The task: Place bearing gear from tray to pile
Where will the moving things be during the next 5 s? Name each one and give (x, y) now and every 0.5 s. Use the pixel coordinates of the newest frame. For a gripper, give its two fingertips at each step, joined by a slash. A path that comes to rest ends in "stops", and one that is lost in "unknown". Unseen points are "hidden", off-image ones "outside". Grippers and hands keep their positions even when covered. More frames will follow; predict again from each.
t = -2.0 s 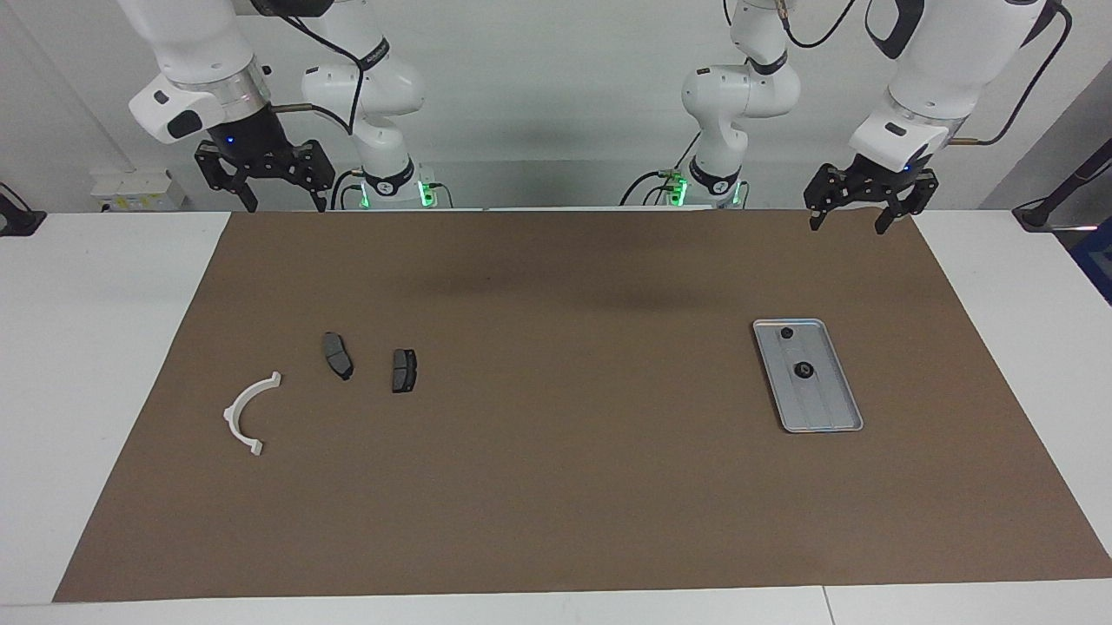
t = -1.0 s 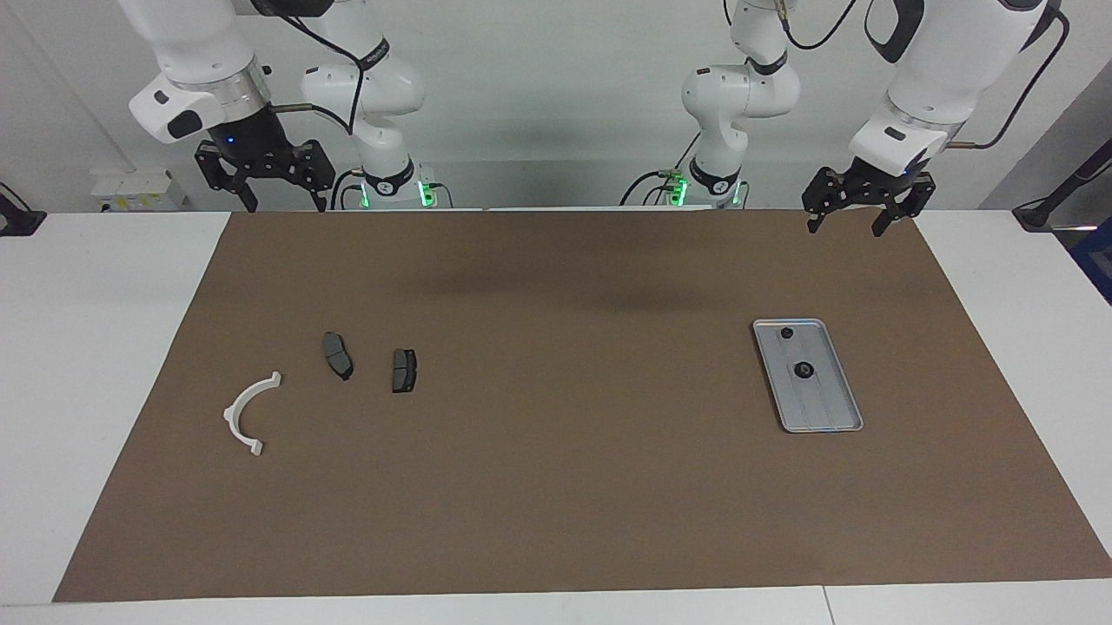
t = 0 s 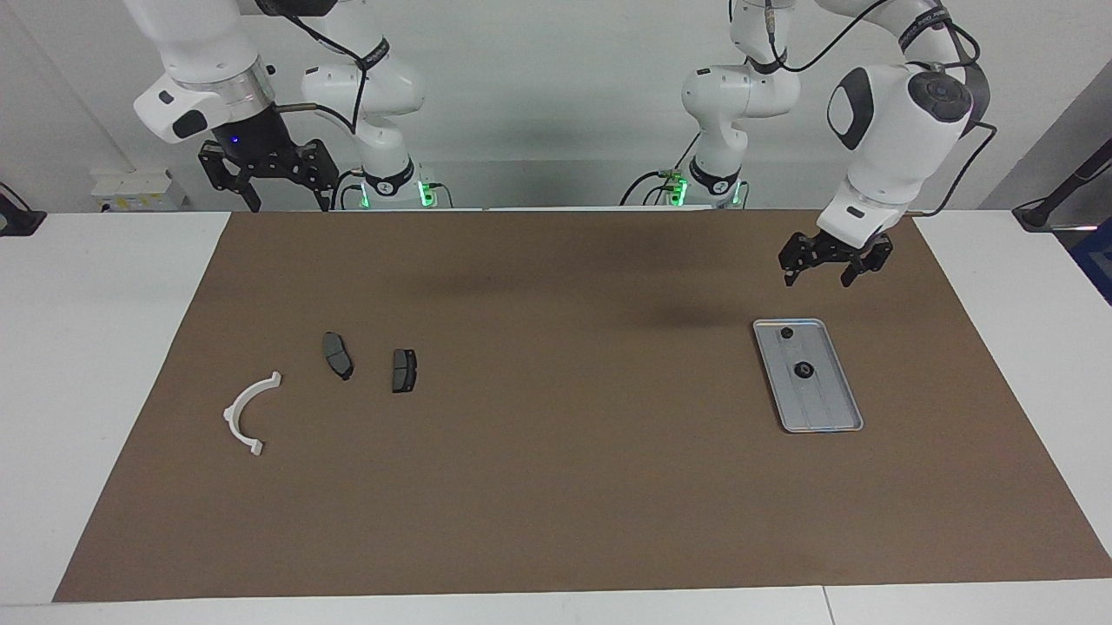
small black bearing gear: (787, 332) (787, 332) (787, 332) (787, 332) (787, 332) (787, 332) (787, 332) (787, 332) (768, 328) (700, 318) (598, 316)
robot's left gripper: (789, 286)/(841, 285) (781, 313)/(830, 312) (780, 319)/(826, 319) (772, 323)/(816, 323) (769, 328)/(813, 328) (767, 331)/(811, 331) (766, 329)/(809, 330) (779, 333)/(791, 333) (784, 328)/(795, 327) (694, 319)/(705, 316) (587, 319)/(598, 315)
robot's right gripper: (259, 208)/(324, 207) (260, 208)/(324, 207) (260, 208)/(324, 207) (256, 208)/(321, 208) (238, 208)/(301, 209) (235, 207)/(298, 209) (231, 213)/(296, 214) stops

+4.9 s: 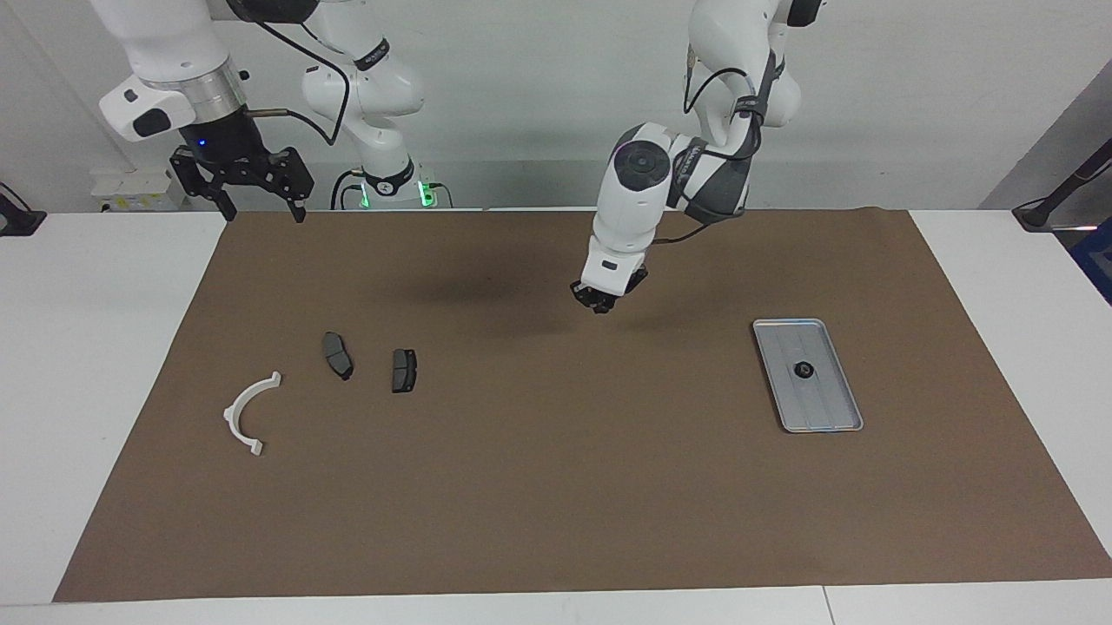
small black bearing gear: (599, 309) (590, 349) (591, 356) stops
robot's left gripper: (597, 313)/(608, 309) (586, 356)/(596, 351) (587, 359)/(597, 355) (585, 363)/(599, 357) (595, 363)/(636, 344) (721, 301)/(771, 290) (803, 298)/(853, 297) (807, 330)/(855, 327) (800, 361)/(846, 358) (789, 372)/(833, 369) (787, 373)/(826, 370)
robot's right gripper: (233, 217)/(298, 218) (239, 216)/(303, 218) (242, 216)/(305, 218) (251, 219)/(313, 220) (259, 235)/(318, 237) (320, 255)/(376, 260) (421, 296)/(471, 306) (493, 310)/(539, 323) (527, 317)/(573, 330) (562, 332)/(606, 350) (576, 351)/(620, 368)

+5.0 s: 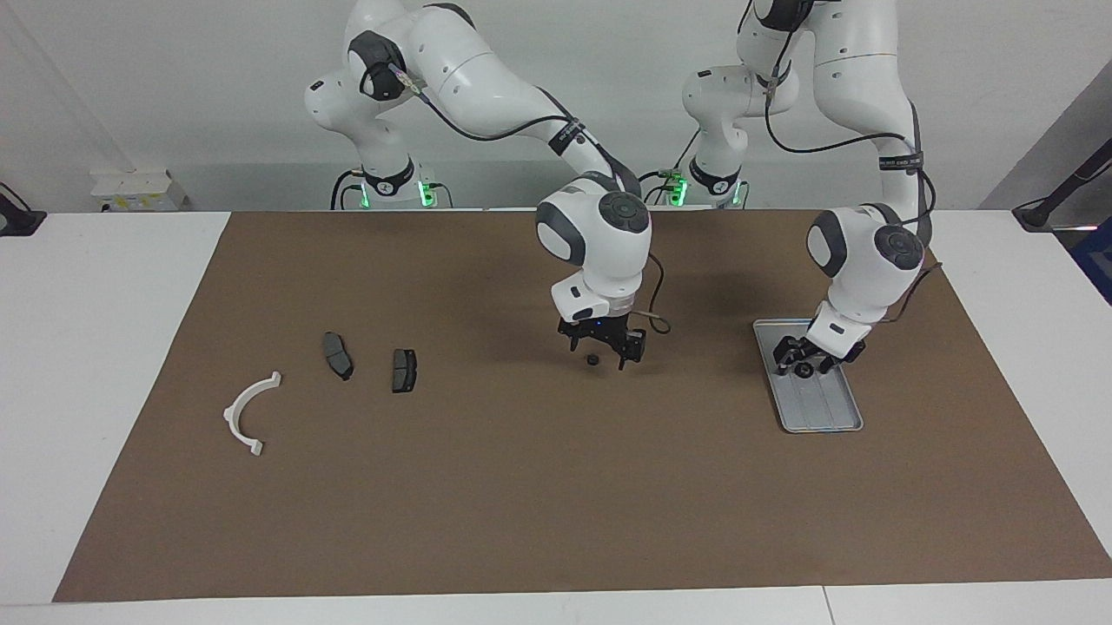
small black bearing gear: (592, 359) (592, 359) (592, 359) (592, 359) (592, 359) (590, 358) (538, 363) (431, 361) (351, 359) (312, 370) (313, 406)
large black bearing gear: (803, 370) (800, 365) (816, 342) (804, 304) (808, 293) (807, 292) (791, 299) (691, 305) (627, 320) (597, 352) (594, 358)
robot's left gripper: (786, 372)/(827, 370) (797, 365)/(813, 364) (820, 334)/(837, 333) (801, 302)/(818, 299) (808, 295)/(824, 290) (804, 295)/(820, 290) (801, 296)/(817, 291) (687, 308)/(703, 303) (606, 338)/(622, 332) (589, 363)/(605, 357) (588, 366)/(604, 360)
robot's right gripper: (576, 350)/(619, 367) (575, 351)/(617, 368) (571, 354)/(612, 371) (575, 356)/(610, 370) (584, 361)/(599, 367) (583, 359)/(594, 364) (543, 365)/(555, 369) (430, 363)/(445, 365) (326, 362)/(342, 360) (301, 385)/(316, 383) (310, 408)/(324, 406)

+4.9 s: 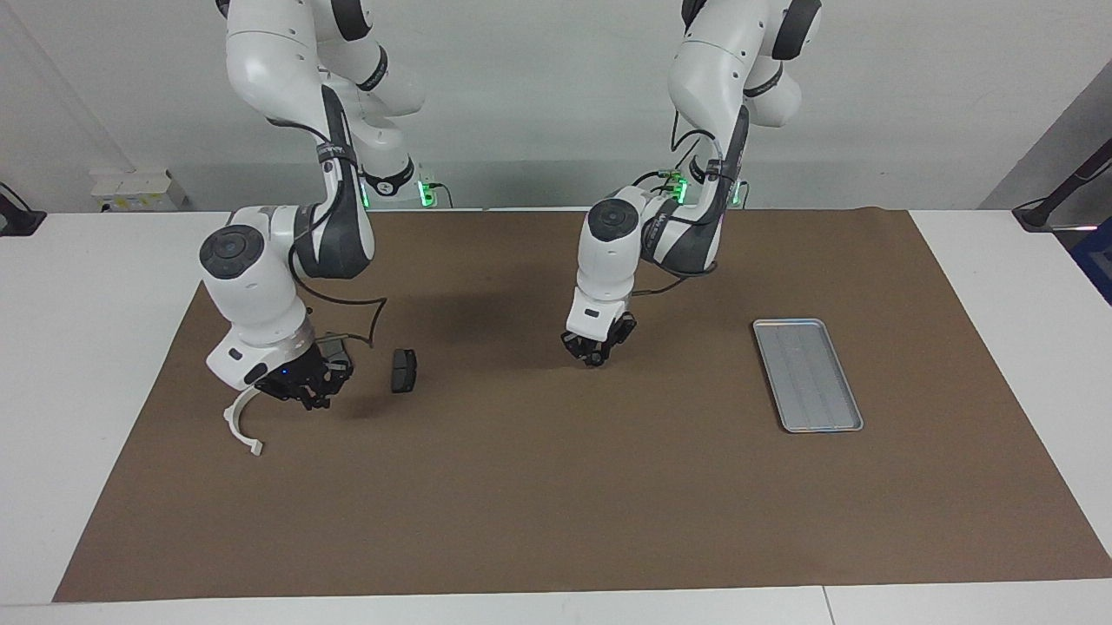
small black bearing gear: (314, 403) (306, 419) (301, 432) stops
robot's left gripper: (588, 365)/(603, 360) (589, 366)/(604, 360) (591, 366)/(606, 360) (595, 367)/(634, 351) (718, 318)/(766, 303) (835, 253)/(885, 243) (864, 211)/(920, 205) (837, 220)/(898, 220) (790, 227)/(850, 232) stops
robot's right gripper: (310, 406)/(324, 404) (299, 420)/(312, 419) (292, 435)/(306, 434) (293, 436)/(307, 435) (298, 438)/(311, 437) (291, 438)/(318, 437) (287, 429)/(340, 426) (340, 366)/(395, 368) (443, 318)/(495, 329) (505, 296)/(554, 310) (537, 308)/(584, 322)

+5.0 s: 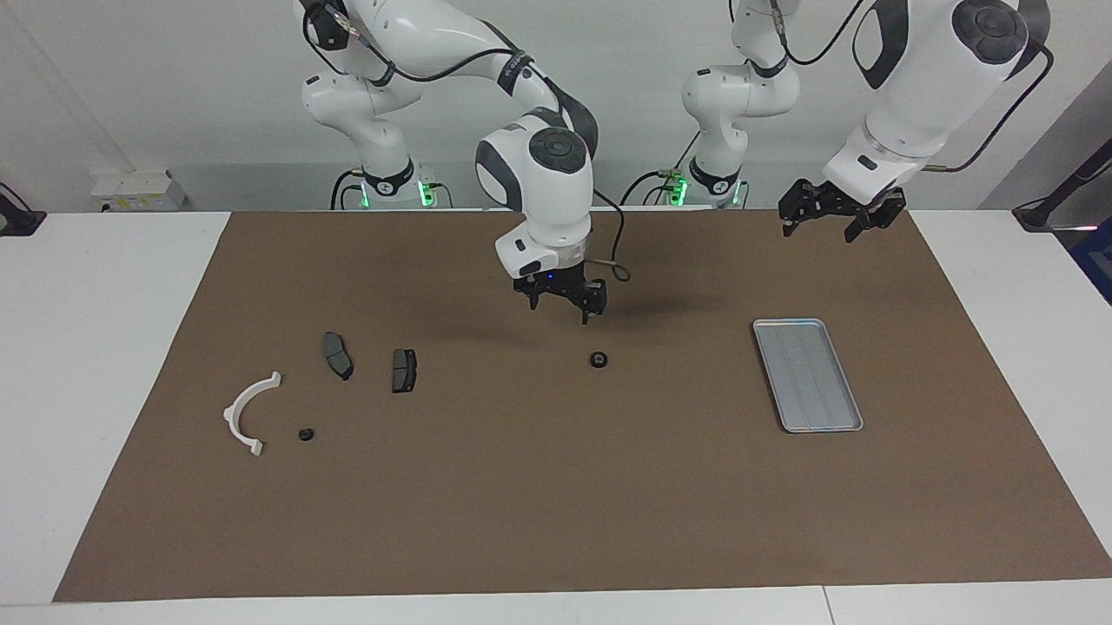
large black bearing gear: (598, 359) (598, 359) (598, 359) (598, 359) (598, 359) (598, 359) (591, 359) (541, 356) (423, 378) (358, 402) (343, 422)
robot's left gripper: (790, 232)/(847, 236) (793, 234)/(850, 237) (798, 235)/(855, 237) (806, 239)/(864, 241) stops
robot's right gripper: (539, 309)/(586, 322) (568, 329)/(613, 343) (580, 346)/(624, 359) (575, 357)/(617, 370) (580, 354)/(617, 366) (592, 359)/(607, 364) (587, 357)/(603, 363) (535, 353)/(554, 359) (404, 374)/(426, 375) (341, 407)/(362, 406) (337, 427)/(357, 425)

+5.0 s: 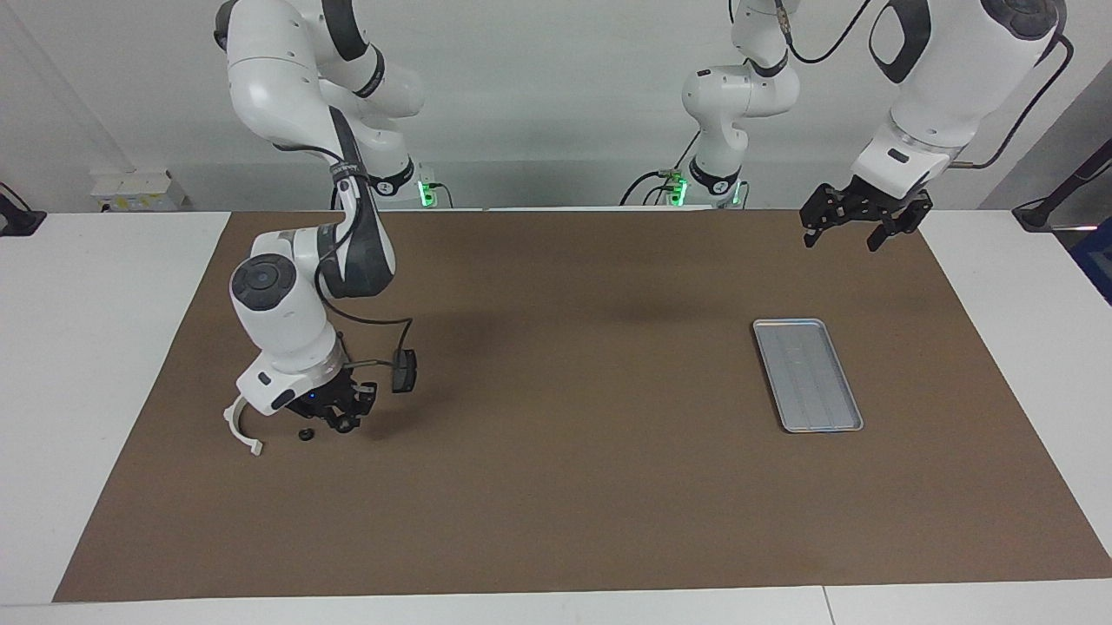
large black bearing gear: (342, 424) (360, 443) stops
robot's right gripper: (339, 428)/(359, 427) (353, 446)/(372, 444) (354, 447)/(376, 445) (335, 438)/(387, 433) (310, 409)/(367, 404) (304, 398)/(363, 393) (304, 395)/(363, 390) (283, 327)/(344, 324) (279, 252)/(342, 251) (278, 228)/(341, 227) (275, 245)/(337, 245)

